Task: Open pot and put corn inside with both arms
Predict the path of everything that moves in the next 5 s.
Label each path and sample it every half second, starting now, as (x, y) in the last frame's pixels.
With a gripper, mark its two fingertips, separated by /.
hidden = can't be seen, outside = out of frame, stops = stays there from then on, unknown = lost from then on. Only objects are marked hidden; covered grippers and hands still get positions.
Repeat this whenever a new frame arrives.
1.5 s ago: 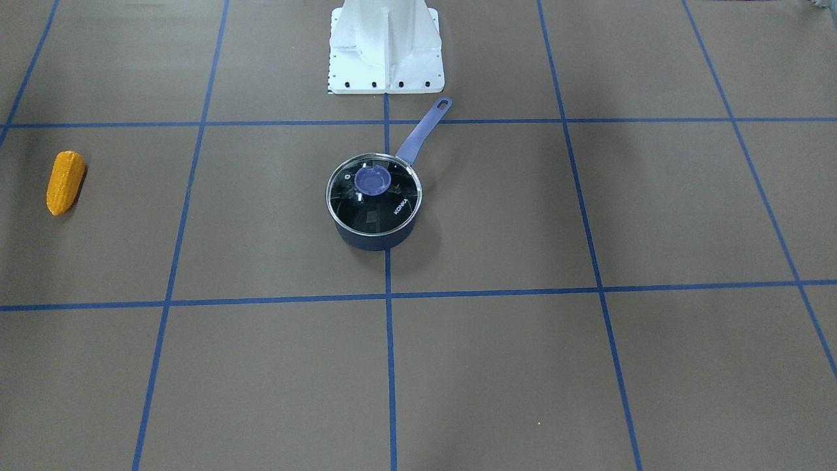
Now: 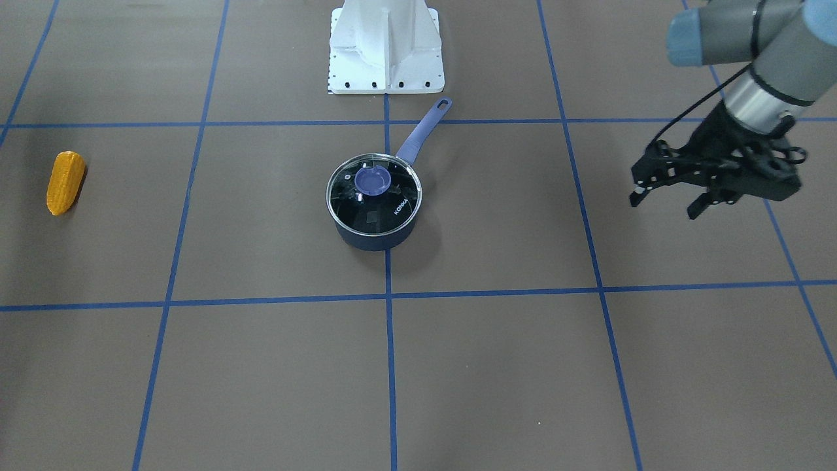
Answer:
glass lid with blue knob: (374, 191) (374, 191) (374, 191) (374, 191) (374, 191) (375, 191) (379, 191) (383, 191) (492, 187) (607, 183) (667, 184)
robot's left gripper: (690, 216)/(636, 204) (527, 197)/(473, 194) (427, 184)/(375, 184) (400, 179)/(349, 180) (393, 179)/(344, 179) (392, 184)/(345, 185) (386, 183)/(351, 182) (447, 181)/(411, 177) (588, 193)/(551, 182) (669, 188)/(637, 172) (697, 189)/(668, 173)

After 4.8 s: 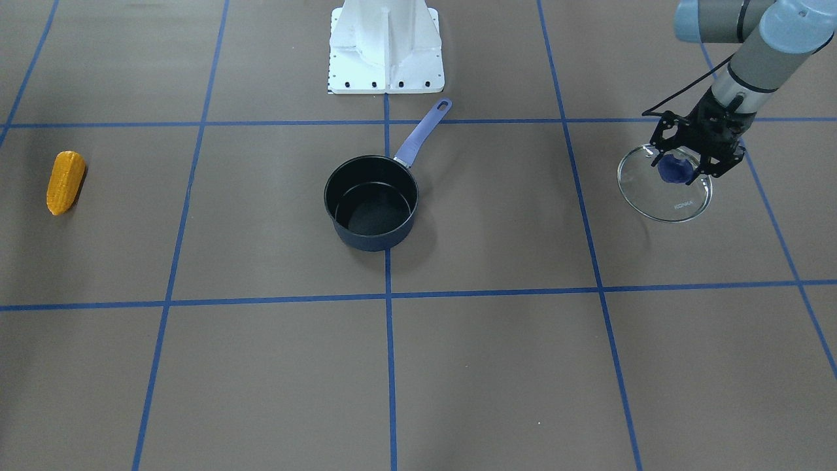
glass lid with blue knob: (664, 181) (669, 188) (674, 196) stops
yellow corn cob: (65, 182) (65, 182) (65, 182) (65, 182) (65, 182) (65, 182) (70, 180) (77, 178) (85, 176) (89, 174) (113, 180)
robot's left gripper: (688, 183)/(658, 167) (700, 195)/(671, 179) (702, 199)/(672, 183) (718, 198)/(677, 177) (835, 199)/(782, 182) outside stops
robot's right gripper: outside outside outside outside outside outside (58, 200)/(8, 204) (92, 189)/(46, 191) (97, 179)/(57, 182) (99, 177)/(62, 180) (107, 187)/(84, 189)

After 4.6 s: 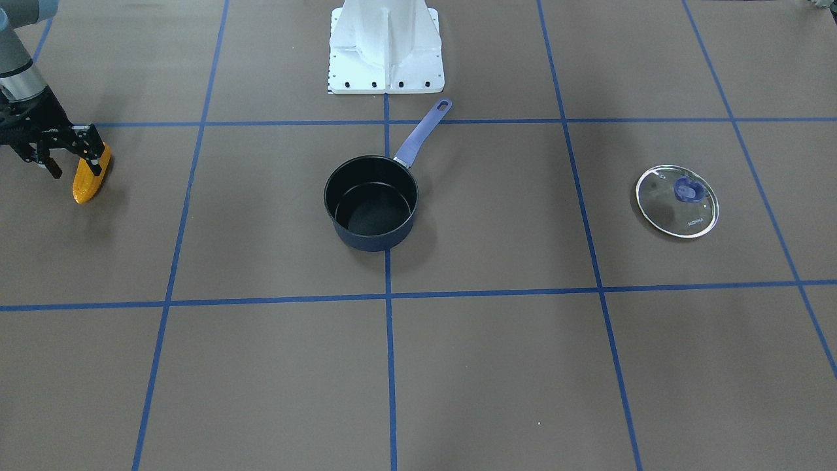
yellow corn cob: (90, 174) (120, 182) (149, 190) (266, 202) (321, 206) (348, 208) (374, 209) stops
robot's right gripper: (101, 179)/(65, 182) (109, 186)/(89, 189) (151, 194)/(131, 198) (276, 218)/(255, 222) (378, 208)/(357, 211) (393, 195)/(344, 201) (265, 255)/(204, 261) (21, 284)/outside outside outside outside

